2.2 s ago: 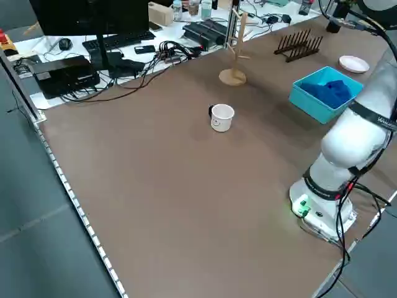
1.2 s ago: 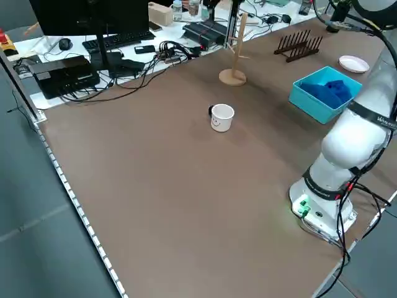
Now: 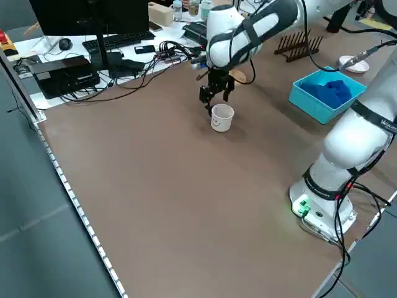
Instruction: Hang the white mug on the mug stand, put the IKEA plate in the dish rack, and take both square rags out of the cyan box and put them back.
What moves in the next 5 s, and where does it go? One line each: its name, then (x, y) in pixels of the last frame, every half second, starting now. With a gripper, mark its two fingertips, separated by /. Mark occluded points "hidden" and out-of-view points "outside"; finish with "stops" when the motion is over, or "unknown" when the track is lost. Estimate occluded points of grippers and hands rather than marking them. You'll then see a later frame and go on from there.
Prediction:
white mug: (221, 117) (222, 117) (222, 117) (223, 117) (220, 86) (218, 59) (221, 50) (226, 49) (228, 50) (231, 49) (234, 49)
pale pink plate: (354, 64) (354, 64) (354, 64) (354, 64) (354, 64) (354, 64) (354, 63) (347, 59) (351, 44) hidden hidden
robot's left gripper: (225, 100)/(209, 108) (226, 111)/(212, 120) (223, 120)/(213, 125) (217, 119)/(216, 120) (211, 85)/(209, 86) (212, 58)/(210, 58) (214, 50)/(213, 50) (219, 48)/(218, 48) (221, 50)/(220, 50) (225, 50)/(224, 51) (229, 51)/(228, 51)
robot's right gripper: (362, 15)/(357, 19) (360, 29)/(355, 33) (359, 34)/(355, 39) (360, 37)/(356, 42) (356, 46)/(352, 51) (355, 52)/(351, 57) (351, 56)/(349, 59) (349, 55)/(348, 55) (355, 35)/(355, 35) (361, 8)/(361, 8) outside

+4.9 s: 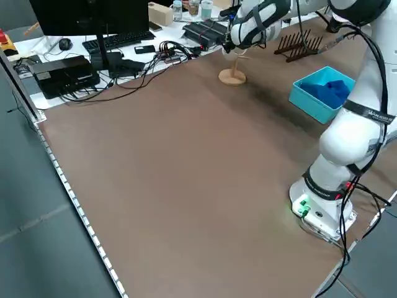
pale pink plate: hidden hidden hidden (326, 19) (323, 17) (323, 19) (322, 21) (320, 25) (317, 28) (315, 31) (313, 34)
robot's left gripper: (228, 50)/(227, 51) (230, 53)/(229, 53) (231, 51)/(227, 53) (235, 43)/(221, 50) (235, 33)/(218, 38) (239, 16)/(221, 18) (253, 8)/(233, 10) (268, 12)/(249, 16) (295, 44)/(277, 46) (315, 67)/(298, 69) (334, 79)/(318, 84)
robot's right gripper: outside outside outside outside (335, 1)/(334, 2) (334, 2)/(333, 4) (331, 7)/(330, 8) (328, 10)/(327, 11) (326, 14)/(325, 15) (328, 12)/(321, 19) (330, 8)/(319, 19)

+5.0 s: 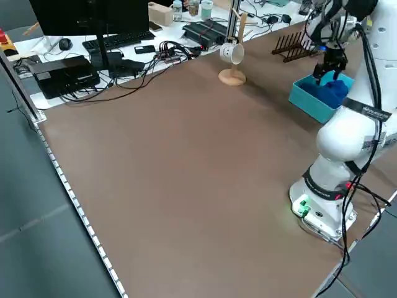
blue square rag: (321, 95) (321, 95) (316, 90) (304, 78) (291, 66) (273, 65) (247, 81) (221, 97) (198, 112) (180, 128) (174, 130)
robot's left gripper: (334, 79)/(318, 84) (333, 89)/(318, 93) (325, 96)/(319, 98) (321, 80)/(321, 80) (310, 50)/(310, 50) (271, 58)/(270, 58) (234, 77)/(234, 77) (212, 93)/(211, 93) (198, 107)/(197, 107) (179, 119)/(178, 119) (153, 143)/(152, 143)
robot's right gripper: (330, 8)/(319, 19) outside/(326, 7) outside outside outside outside outside/(358, 2) (362, 19)/(352, 22) (355, 48)/(345, 52) (345, 72)/(335, 75) (345, 80)/(335, 84)

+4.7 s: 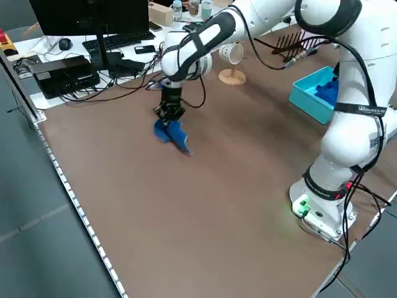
blue square rag: (172, 134) (176, 128) (179, 121) (187, 124) (196, 130) (205, 135) (190, 145) (174, 155) (205, 124) (228, 99) (250, 74)
blue square rag: (334, 92) (334, 92) (333, 92) (338, 78) (345, 59) (352, 41) hidden hidden hidden hidden (340, 65)
robot's left gripper: (169, 128)/(168, 128) (155, 142)/(154, 142) (179, 118)/(178, 118) (216, 104)/(215, 104) (225, 109)/(225, 109) (211, 133)/(210, 133) (175, 163)/(174, 163) (180, 152)/(179, 152) (212, 122)/(211, 122) (225, 100)/(224, 100) (253, 66)/(252, 66)
robot's right gripper: (344, 76)/(334, 80) (345, 82)/(337, 86) (340, 87)/(338, 88) (336, 72)/(336, 72) (348, 47)/(348, 47) (362, 19)/(361, 19) (364, 12)/(364, 12) (362, 27)/(362, 27) (365, 37)/(365, 37) (353, 46)/(353, 47) (343, 57)/(342, 57)

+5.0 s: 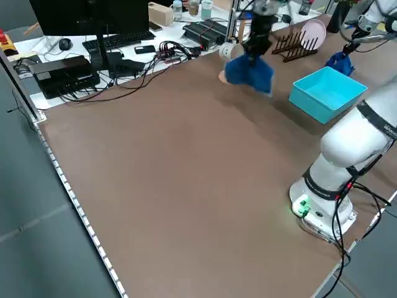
blue square rag: (250, 74) (286, 69) (322, 63) (323, 79) (324, 95) stops
blue square rag: (340, 65) (348, 59) (356, 53) (350, 57) (344, 61) (348, 56) (354, 48) (358, 46) (349, 66) (343, 82) (340, 85)
robot's left gripper: (253, 66)/(252, 66) (297, 56)/(296, 56) (325, 55)/(324, 55) (346, 67)/(345, 67) (345, 71)/(340, 72) (330, 44)/(316, 49) (294, 6)/(279, 10) outside outside outside outside/(220, 0)
robot's right gripper: (343, 57)/(342, 57) (347, 52)/(347, 53) (363, 45)/(363, 45) (353, 47)/(353, 47) (348, 45)/(348, 46) (362, 21)/(361, 21) (367, 16)/(367, 16) (365, 37)/(364, 38) (357, 59)/(356, 59) (349, 72)/(348, 72) (348, 70)/(344, 71)

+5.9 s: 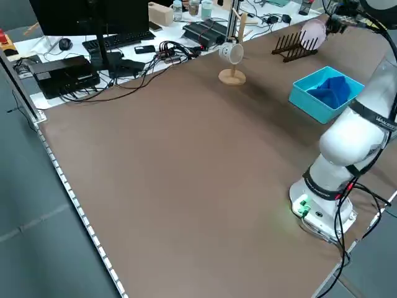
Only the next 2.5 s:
robot's left gripper: outside/(222, 3) outside/(222, 2) outside/(223, 2) outside/(222, 2) outside/(222, 2) outside/(214, 4)
robot's right gripper: (341, 32)/(327, 34) outside outside outside outside outside

